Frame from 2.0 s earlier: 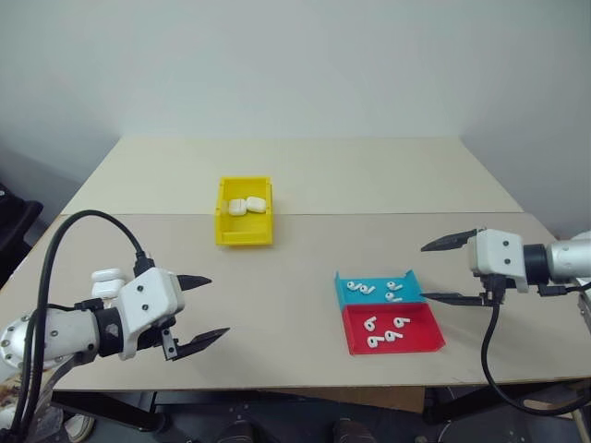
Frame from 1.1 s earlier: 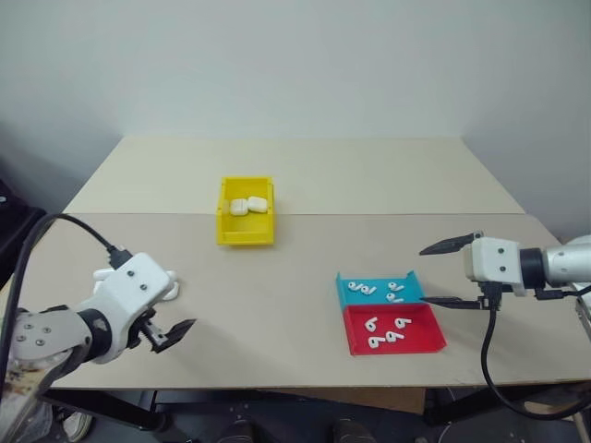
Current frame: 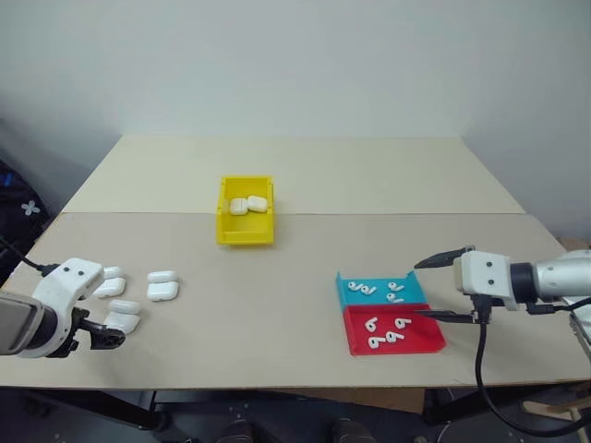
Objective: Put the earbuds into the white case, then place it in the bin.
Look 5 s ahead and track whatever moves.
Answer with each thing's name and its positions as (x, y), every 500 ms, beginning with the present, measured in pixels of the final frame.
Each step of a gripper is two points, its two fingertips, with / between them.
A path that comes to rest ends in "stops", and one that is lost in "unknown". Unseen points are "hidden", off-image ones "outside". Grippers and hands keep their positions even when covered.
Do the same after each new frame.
white earbud case: (122, 317) (122, 317) (122, 317) (122, 317) (120, 318) (233, 258) (246, 272) (260, 286) (271, 299) (267, 300) (269, 304)
left gripper: (98, 301)/(125, 337) (107, 304)/(133, 331) (113, 301)/(147, 324) (115, 302)/(148, 324) (108, 312)/(138, 322) (227, 245)/(253, 273) (246, 256)/(266, 289) (264, 268)/(279, 304) (279, 280)/(289, 318) (274, 281)/(284, 318) (276, 284)/(286, 323)
right gripper: (414, 267)/(414, 311) (414, 269)/(415, 313) (416, 270)/(416, 314) (416, 269)/(416, 313) (415, 269)/(415, 312) (419, 255)/(420, 301) (412, 272)/(416, 314) (404, 289)/(412, 327) (397, 305)/(409, 338) (395, 311)/(406, 333) (394, 314)/(404, 332)

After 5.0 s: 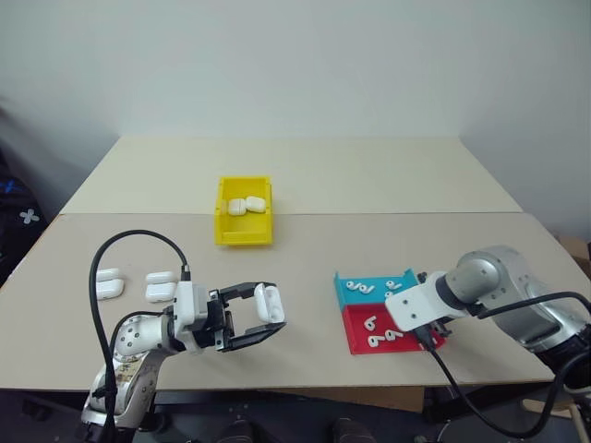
left gripper: (276, 284)/(286, 323) (275, 286)/(285, 324) (276, 287)/(286, 325) (276, 288)/(286, 325) (276, 288)/(287, 325) (278, 291)/(288, 327) (278, 291)/(288, 327) (279, 291)/(289, 327) (279, 292)/(289, 328) stops

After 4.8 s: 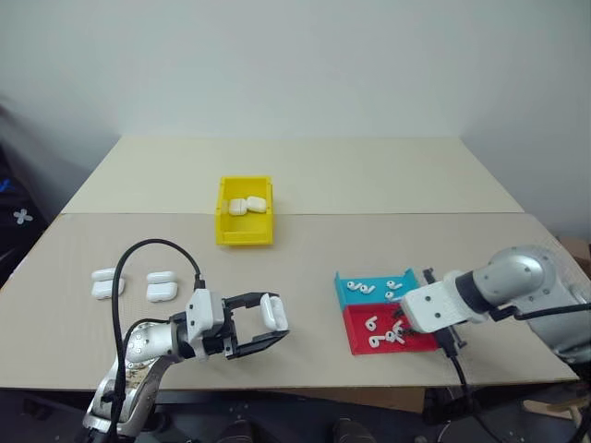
white earbud case: (274, 312) (276, 314) (278, 315) (278, 316) (278, 316) (279, 317) (279, 317) (285, 300) (295, 274) (306, 263) (308, 265)
white earbud: (392, 336) (392, 336) (392, 336) (392, 336) (392, 336) (392, 336) (392, 336) (390, 289) (367, 195) (330, 229) (319, 242)
left gripper: (279, 295)/(290, 331) (281, 297)/(292, 333) (283, 298)/(293, 334) (284, 298)/(294, 334) (284, 298)/(294, 334) (284, 299)/(294, 335) (284, 299)/(294, 335) (291, 280)/(302, 320) (307, 252)/(315, 300) (319, 242)/(327, 291) (319, 243)/(329, 292)
right gripper: (392, 316)/(401, 333) (390, 319)/(396, 339) (387, 323)/(391, 346) (386, 326)/(390, 346) (387, 328)/(390, 344) (387, 331)/(389, 341) (387, 332)/(389, 341) (389, 283)/(389, 293) (359, 186)/(357, 203) (321, 217)/(322, 238) (313, 230)/(312, 251)

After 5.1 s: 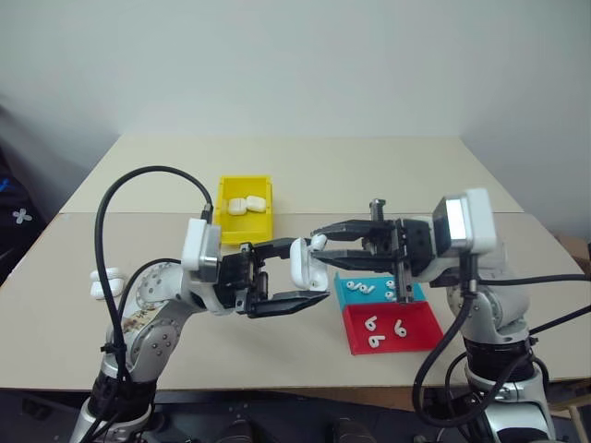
white earbud case: (308, 265) (297, 279) (285, 293) (275, 306) (275, 308) (274, 309) (274, 309) (275, 310) (275, 310) (277, 308) (286, 287)
white earbud: (317, 245) (304, 263) (291, 281) (279, 297) (278, 298) (277, 299) (277, 299) (279, 300) (279, 300) (280, 298) (290, 277)
white earbud: (393, 285) (393, 285) (393, 285) (393, 285) (393, 285) (393, 285) (393, 285) (393, 285) (393, 285) (391, 278) (378, 229)
left gripper: (319, 243)/(330, 293) (307, 258)/(316, 305) (295, 274)/(303, 318) (284, 288)/(291, 329) (282, 289)/(291, 329) (281, 290)/(291, 329) (281, 290)/(291, 330) (282, 291)/(292, 331) (283, 291)/(292, 331) (283, 289)/(293, 329) (294, 268)/(304, 309)
right gripper: (311, 233)/(310, 254) (335, 237)/(334, 258) (359, 240)/(358, 262) (381, 250)/(383, 270) (383, 261)/(386, 280) (386, 272)/(389, 289) (386, 276)/(390, 291) (387, 279)/(390, 288) (388, 280)/(391, 288) (387, 273)/(390, 281) (374, 224)/(373, 235)

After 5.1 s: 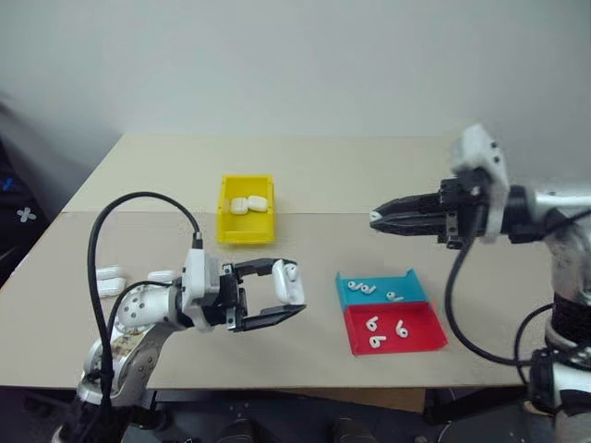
white earbud case: (288, 282) (315, 251) (318, 249) (319, 249) (319, 249) (319, 248) (319, 248) (323, 241) (327, 239) (327, 232) (298, 218)
white earbud: (292, 272) (319, 242) (323, 240) (324, 239) (324, 239) (323, 239) (322, 240) hidden hidden hidden hidden
white earbud: (375, 218) (334, 229) (327, 245) (327, 250) (327, 253) (326, 258) (326, 258) (331, 251) hidden hidden hidden
left gripper: (296, 263)/(307, 305) (325, 233)/(333, 275) (329, 230)/(337, 273) (330, 230)/(338, 273) (329, 230)/(338, 272) (329, 230)/(337, 271) (327, 232)/(336, 269) (328, 224)/(341, 262) (328, 222)/(342, 259) (327, 216)/(342, 251) (293, 206)/(311, 230)
right gripper: (371, 212)/(369, 224) (331, 220)/(330, 233) (325, 235)/(320, 249) (325, 241)/(321, 256) (326, 245)/(322, 261) (327, 249)/(322, 267) (341, 200)/(338, 217) (287, 224)/(289, 232) (298, 233)/(299, 238) (322, 198)/(322, 202) (345, 200)/(346, 204)

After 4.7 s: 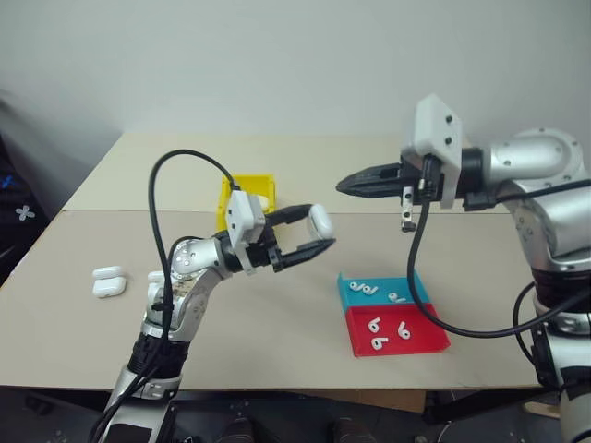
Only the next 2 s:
white earbud case: (320, 222) (282, 215) (253, 212) (255, 219) (255, 219)
left gripper: (319, 206)/(336, 240) (277, 206)/(294, 224) (242, 203)/(262, 207) (233, 206)/(262, 219) (202, 248)/(223, 287)
right gripper: (336, 186)/(336, 190) (352, 209)/(352, 213) (364, 227)/(365, 231) (382, 243)/(382, 246) (440, 277)/(440, 281)

